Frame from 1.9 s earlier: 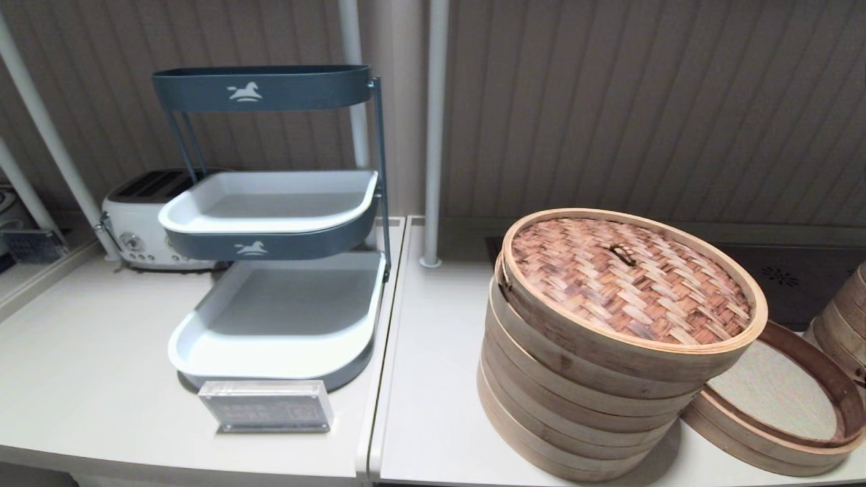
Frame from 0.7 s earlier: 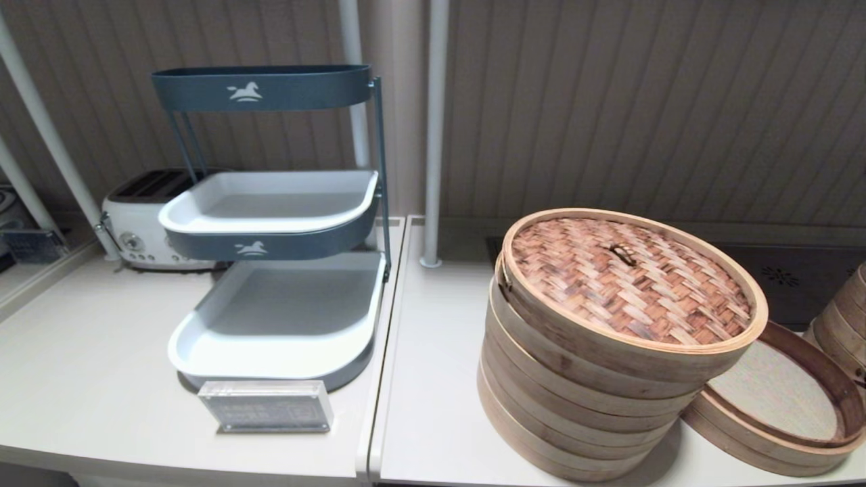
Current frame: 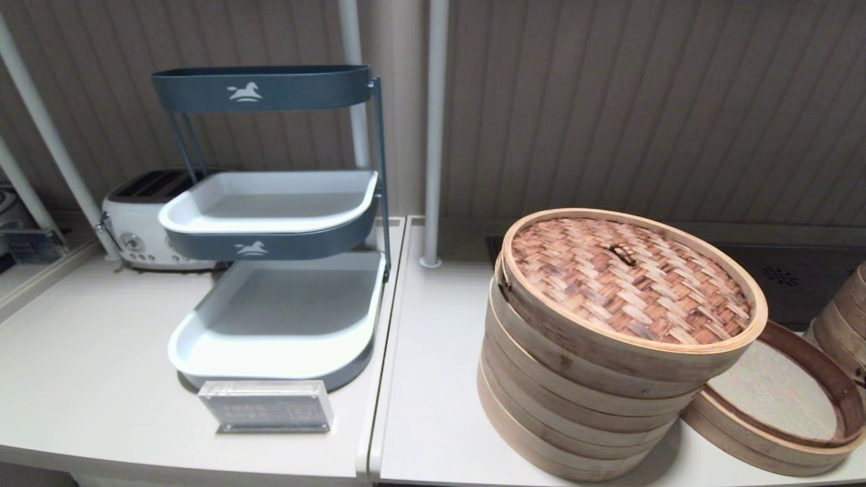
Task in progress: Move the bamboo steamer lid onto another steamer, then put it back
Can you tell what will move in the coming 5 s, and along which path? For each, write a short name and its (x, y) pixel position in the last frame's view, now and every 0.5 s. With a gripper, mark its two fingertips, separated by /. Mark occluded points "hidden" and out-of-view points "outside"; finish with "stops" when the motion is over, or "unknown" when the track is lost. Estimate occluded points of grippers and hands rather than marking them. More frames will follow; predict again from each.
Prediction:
robot's right gripper: outside outside outside outside outside outside outside (829, 148)/(832, 148) (712, 164)/(715, 164) (641, 186)/(671, 183) (610, 213)/(660, 205)

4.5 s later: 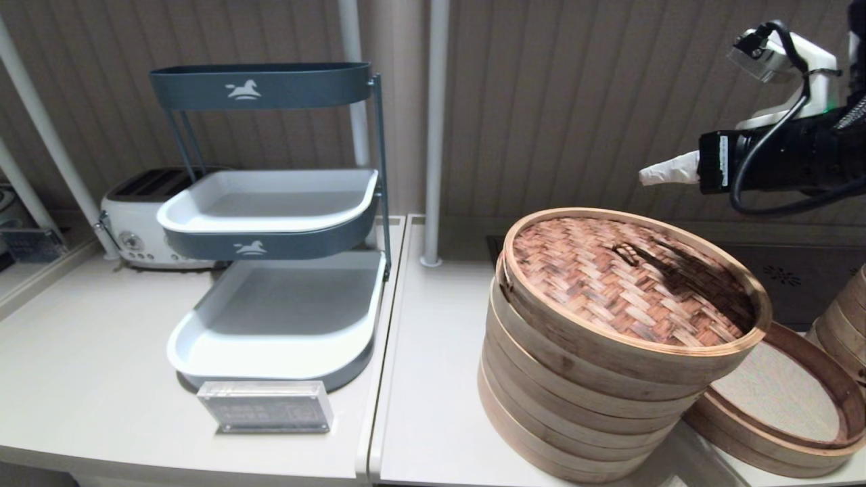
woven bamboo steamer lid: (632, 294) (632, 294) (632, 294) (632, 294) (633, 294) (634, 294) (635, 294) (640, 289) (656, 278) (674, 265) (723, 262)
robot's right gripper: (645, 184)/(673, 181) (611, 211)/(660, 204) (600, 239)/(658, 223) (595, 252)/(655, 234) (603, 259)/(656, 242) (627, 256)/(631, 255) (625, 261)/(629, 260) (631, 247)/(635, 245) (634, 233)/(637, 232) (660, 220)/(664, 219) (720, 205)/(725, 204)

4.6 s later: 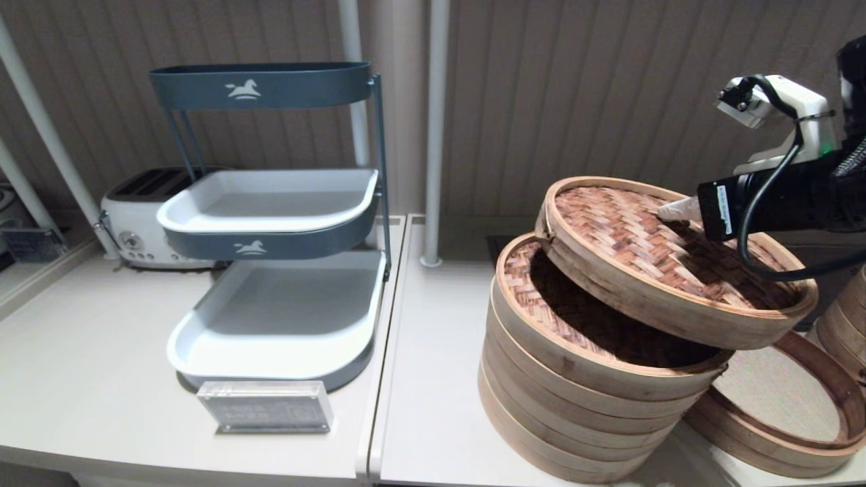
woven bamboo steamer lid: (678, 262) (734, 262) (790, 262) (834, 269) (830, 299) (822, 324) (814, 347) (810, 359) (800, 365) (791, 369) (787, 371)
robot's right gripper: (669, 217)/(673, 216) (733, 205)/(737, 204) (801, 208)/(806, 207) (849, 231)/(853, 230) (843, 263)/(848, 263) (826, 290)/(831, 290) (820, 317)/(825, 317) (817, 330)/(821, 330) (812, 336)/(816, 336) (800, 340)/(804, 341) (797, 343)/(801, 344)

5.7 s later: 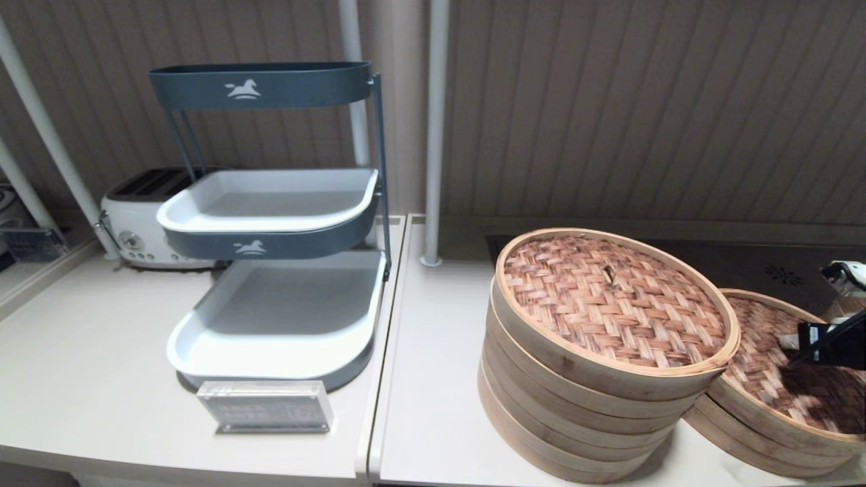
robot's right gripper: (787, 347)/(791, 347) (783, 345)/(787, 345) (782, 342)/(786, 342) (779, 347)/(783, 347) (762, 343)/(801, 344) (767, 323)/(825, 324) (817, 327)/(820, 327) (863, 354)/(865, 354) (863, 472)/(865, 472) outside outside

